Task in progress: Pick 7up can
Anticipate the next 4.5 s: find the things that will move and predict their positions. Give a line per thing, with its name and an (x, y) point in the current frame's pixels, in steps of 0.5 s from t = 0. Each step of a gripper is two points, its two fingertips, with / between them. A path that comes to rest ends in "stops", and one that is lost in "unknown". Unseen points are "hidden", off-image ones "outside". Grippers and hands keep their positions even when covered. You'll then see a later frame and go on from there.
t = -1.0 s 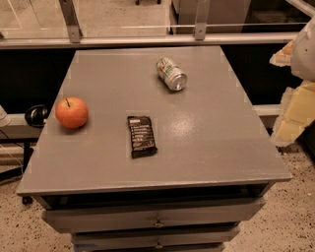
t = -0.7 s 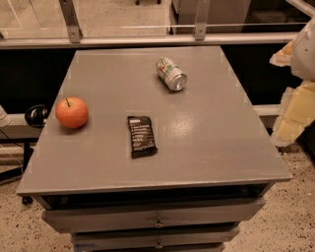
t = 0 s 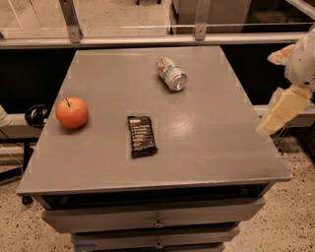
7up can: (172, 74) (172, 74) (172, 74) (172, 74) (172, 74) (172, 74) (171, 73) (170, 68) (170, 66) (177, 53)
robot gripper: (260, 131)/(269, 59) (232, 116)/(248, 54) (205, 103)/(223, 51) (184, 98)/(204, 50) (166, 95)/(188, 51) (162, 92)/(186, 53) (161, 89)/(184, 58) (165, 82)/(179, 63) (169, 79)/(180, 62) (178, 68)/(190, 49)

